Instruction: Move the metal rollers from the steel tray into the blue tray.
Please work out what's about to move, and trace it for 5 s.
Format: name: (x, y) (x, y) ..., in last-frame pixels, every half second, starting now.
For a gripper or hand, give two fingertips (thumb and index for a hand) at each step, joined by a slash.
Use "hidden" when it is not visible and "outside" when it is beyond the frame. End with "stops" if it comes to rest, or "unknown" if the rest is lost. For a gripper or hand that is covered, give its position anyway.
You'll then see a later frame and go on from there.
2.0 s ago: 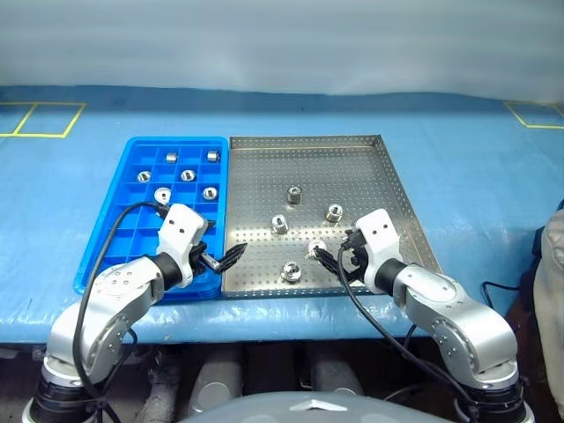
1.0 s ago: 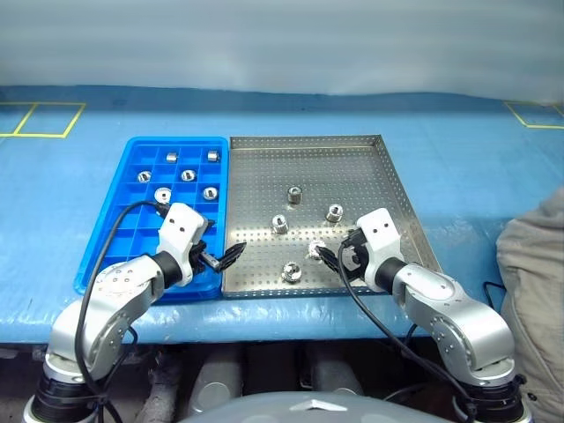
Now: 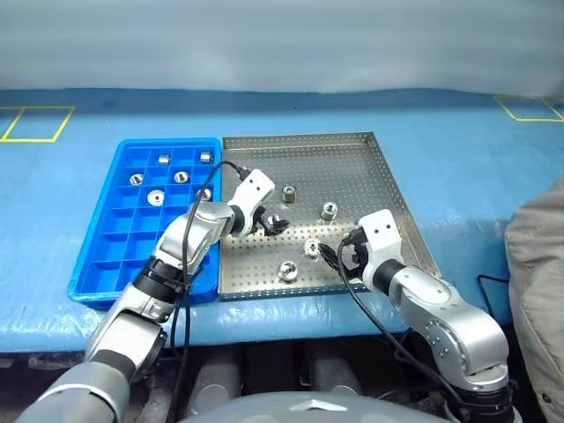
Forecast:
metal roller: (274, 223) (272, 222) (193, 182) hidden hidden (123, 223) (116, 226) (115, 227) (114, 228) hidden hidden
metal roller: (288, 194) (287, 194) (290, 194) (299, 195) (296, 195) (290, 194) (285, 193) (280, 188) (249, 189) (197, 208) (152, 226)
left gripper: (267, 204)/(290, 223) (267, 215)/(281, 228) (184, 182)/(204, 186) (131, 198)/(151, 200) (133, 191)/(177, 192) (229, 161)/(267, 167) (269, 180)/(304, 185) (268, 184)/(294, 189) (241, 184)/(260, 186) (187, 203)/(207, 204) (143, 221)/(164, 221)
right gripper: (318, 243)/(351, 228) (318, 241)/(351, 227) (283, 231)/(316, 211) (267, 237)/(298, 214) (279, 236)/(312, 215) (301, 237)/(335, 220) (304, 235)/(339, 221) (305, 235)/(340, 220) (295, 237)/(328, 221) (276, 247)/(306, 223) (262, 256)/(287, 226)

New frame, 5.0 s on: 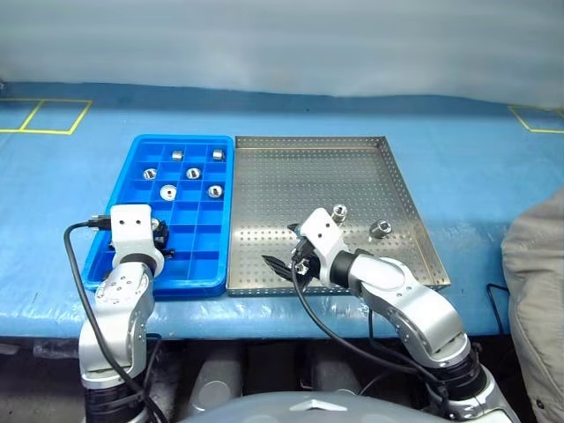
metal roller: hidden hidden (121, 224) (119, 225) (116, 227) (120, 225) (146, 211) (150, 209) (137, 215) (129, 219) (132, 218)
metal roller: (152, 226) hidden (139, 249) (137, 251) (135, 253) (137, 250) (160, 237) (164, 234) (152, 241) (145, 245) (148, 243)
metal roller: (296, 271) (294, 271) (289, 269) (285, 265) (281, 256) (227, 200) hidden hidden (122, 264) stops
metal roller: hidden hidden (311, 247) (309, 246) (308, 246) (310, 247) hidden hidden (319, 250) (313, 249) (301, 225)
metal roller: (338, 213) (336, 212) (329, 211) (325, 209) (323, 209) (326, 210) (347, 216) (351, 217) hidden (334, 211) (337, 212)
metal roller: (381, 229) (378, 228) (371, 225) (366, 222) (364, 221) (368, 223) (389, 234) (393, 235) (382, 229) stops
left gripper: (143, 221)/(164, 221) (166, 223)/(205, 231) (251, 232)/(274, 259) (282, 239)/(296, 270) (277, 248)/(286, 265) (219, 196)/(238, 206) (123, 234)/(145, 234) (129, 241)/(151, 243) (196, 194)/(240, 197) (279, 231)/(303, 263) (261, 227)/(290, 250)
right gripper: (262, 256)/(287, 226) (275, 258)/(301, 230) (299, 262)/(328, 237) (307, 263)/(338, 239) (303, 261)/(334, 237) (279, 257)/(306, 228) (227, 269)/(245, 227) (229, 271)/(247, 231) (276, 241)/(307, 218) (288, 240)/(320, 225) (283, 222)/(308, 209)

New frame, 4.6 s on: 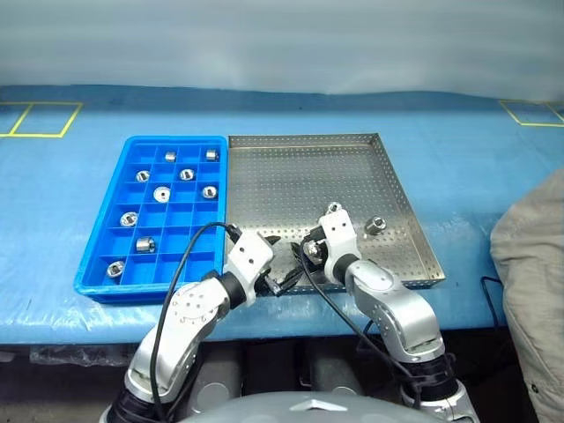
metal roller: (129, 219) (133, 217) (140, 214) (158, 205) (167, 201) (174, 198) (195, 191) (204, 189) (198, 190) (165, 202) (143, 212)
metal roller: (145, 245) (149, 243) (152, 241) hidden (179, 226) (185, 224) (203, 217) (211, 214) (205, 216) (176, 228) (157, 238)
metal roller: (115, 269) (119, 266) (125, 262) (141, 251) (149, 246) (156, 242) (174, 234) (182, 230) (175, 234) (146, 252) (126, 265)
metal roller: (313, 249) (298, 219) (275, 193) (238, 190) (231, 198) (230, 196) (234, 195) (244, 198) (242, 201) (213, 208) (192, 214)
metal roller: (334, 211) (337, 212) (344, 214) (360, 220) (368, 223) (374, 226) (394, 236) (403, 240) hidden (351, 216) (335, 202)
metal roller: (375, 226) (379, 228) (386, 231) (403, 241) (412, 246) (418, 250) (439, 265) (448, 271) (442, 266) hidden hidden
left gripper: (280, 237)/(306, 266) (256, 224)/(286, 246) (228, 215)/(263, 228) (200, 219)/(239, 229) (202, 223)/(241, 232) (200, 226)/(239, 234) (198, 229)/(238, 236) (203, 225)/(242, 233) (215, 220)/(253, 231) (229, 216)/(265, 229) (236, 214)/(271, 228)
right gripper: (291, 242)/(320, 227) (281, 217)/(305, 204) (264, 195)/(281, 183) (228, 194)/(243, 180) (221, 202)/(237, 188) (219, 200)/(235, 186) (222, 199)/(239, 185) (225, 201)/(249, 182) (267, 187)/(296, 170) (324, 200)/(352, 186) (340, 215)/(369, 202)
human hand: outside outside outside outside outside outside outside outside outside (374, 177)/(366, 166) (346, 191)/(336, 179)

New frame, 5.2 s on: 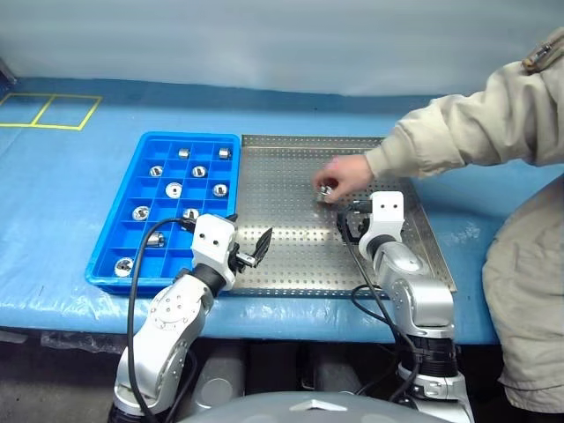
metal roller: (141, 213) (141, 213) (141, 213) (145, 211) (147, 210) (157, 206) (180, 198) (204, 189) (172, 200) (132, 218) (125, 222)
metal roller: (155, 240) (155, 240) (155, 240) (158, 237) (160, 236) (169, 232) (190, 223) (211, 215) (182, 226) (148, 244) (142, 248)
metal roller: (123, 267) (123, 267) (123, 267) (127, 264) (129, 262) (137, 257) (159, 245) (181, 234) (152, 248) (117, 271) (111, 276)
metal roller: (190, 215) (190, 215) (190, 215) (194, 214) (196, 213) (205, 211) (226, 206) (247, 202) (218, 207) (183, 218) (177, 220)
metal roller: (325, 192) (307, 213) (288, 234) (292, 235) (286, 221) (264, 195) (262, 211) (261, 227) (237, 233) (205, 241) (200, 242)
metal roller: hidden hidden (386, 232) (390, 234) (392, 235) (402, 241) (424, 255) (446, 270) (417, 250) (379, 229) (373, 226)
left gripper: (237, 213)/(272, 227) (235, 214)/(270, 228) (233, 215)/(267, 228) (225, 222)/(260, 233) (218, 225)/(254, 235) (208, 226)/(245, 234) (204, 227)/(242, 235) (200, 227)/(239, 236) (223, 217)/(259, 231) (244, 215)/(278, 231) (248, 218)/(280, 234)
right gripper: (339, 214)/(368, 202) (314, 213)/(343, 201) (289, 211)/(318, 201) (280, 229)/(305, 216) (272, 225)/(294, 212) (251, 199)/(273, 187) (251, 215)/(272, 202) (251, 231)/(271, 218) (309, 207)/(338, 197) (344, 217)/(375, 206) (355, 222)/(381, 213)

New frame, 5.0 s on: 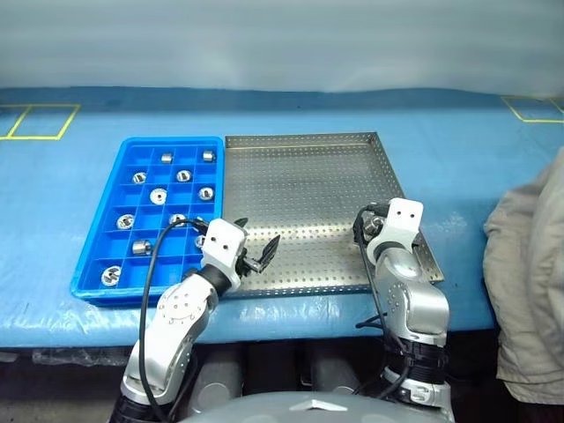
metal roller: (125, 222) (126, 221) (136, 215) (164, 203) (194, 193) (205, 188) (198, 189) (185, 193) (172, 198) (151, 207) (133, 217)
metal roller: (142, 248) (143, 247) (152, 242) (176, 228) (203, 219) (212, 214) (206, 216) (195, 220) (182, 225) hidden (145, 244)
metal roller: (111, 276) (112, 275) (121, 268) (146, 251) (173, 237) (182, 231) (176, 234) (165, 239) (153, 244) (133, 259) (117, 270)
metal roller: (177, 220) (178, 220) (188, 217) (212, 209) (238, 204) (248, 201) (242, 191) hidden hidden hidden (295, 227)
metal roller: (200, 242) (200, 243) (210, 240) (232, 234) hidden (264, 229) (258, 230) (248, 231) (238, 232) (222, 236) (208, 241)
metal roller: (373, 226) (372, 223) (307, 186) (235, 197) (230, 233) (229, 247) (224, 249) (214, 252) (205, 255) (190, 262) hidden
left gripper: (248, 218)/(280, 234) (245, 218)/(278, 234) (208, 221)/(246, 228) (140, 236)/(185, 236) (132, 241)/(177, 241) (136, 237)/(180, 239) (148, 229)/(192, 234) (156, 224)/(198, 231) (159, 222)/(200, 230) (170, 199)/(211, 210) (203, 202)/(239, 217)
right gripper: (355, 222)/(381, 213) (360, 223)/(381, 216) (294, 190)/(315, 180) (225, 206)/(246, 189) (220, 238)/(240, 222) (237, 246)/(258, 226) (255, 241)/(277, 219) (259, 237)/(283, 218) (260, 234)/(286, 216) (288, 217)/(318, 203) (290, 214)/(319, 203)
human hand: outside outside outside outside (313, 182)/(309, 174) (275, 195)/(271, 185) (245, 191)/(243, 181) (320, 227)/(315, 214) (504, 392)/(493, 361) outside outside

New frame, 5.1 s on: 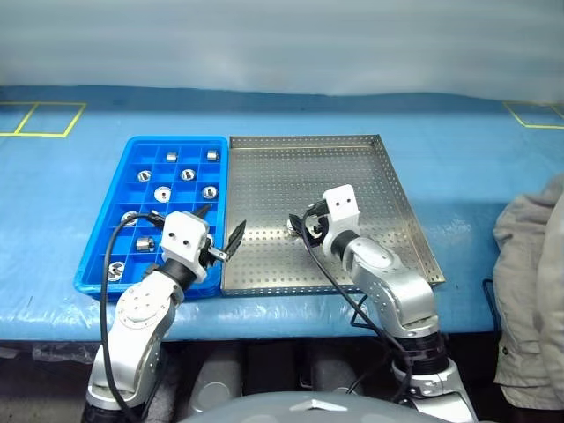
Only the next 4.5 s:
metal roller: (130, 219) (133, 217) (141, 212) (188, 194) (207, 188) (215, 186) (203, 189) (146, 211) (134, 217) (130, 219)
metal roller: (145, 244) (148, 243) (155, 239) (196, 220) (214, 215) (221, 212) (211, 216) (159, 237) (149, 243) (144, 246)
metal roller: (115, 271) (117, 270) (124, 264) (167, 239) (184, 231) (191, 227) hidden (130, 262) (119, 270) (115, 273)
metal roller: (295, 227) (302, 227) (268, 182) (224, 189) (241, 189) (252, 195) (246, 202) hidden hidden hidden
metal roller: (205, 241) hidden (213, 239) (249, 231) (266, 230) (272, 229) (262, 230) (218, 239) (209, 242) (205, 243)
metal roller: hidden (175, 269) hidden (217, 252) (232, 248) (238, 246) (228, 249) (185, 265) hidden hidden
left gripper: (211, 204)/(246, 220) (218, 213)/(253, 228) (189, 225)/(227, 231) (163, 241)/(205, 246) (168, 235)/(210, 238) (173, 230)/(214, 233) (174, 209)/(214, 218) (196, 185)/(234, 198) (201, 187)/(235, 200) (203, 188)/(236, 201)
right gripper: (289, 214)/(317, 204) (290, 228)/(310, 218) (256, 187)/(279, 177) (214, 196)/(236, 183) (231, 196)/(253, 184) (240, 196)/(263, 183) (256, 190)/(286, 176) (301, 198)/(337, 187) (312, 208)/(348, 198) (316, 211)/(352, 203)

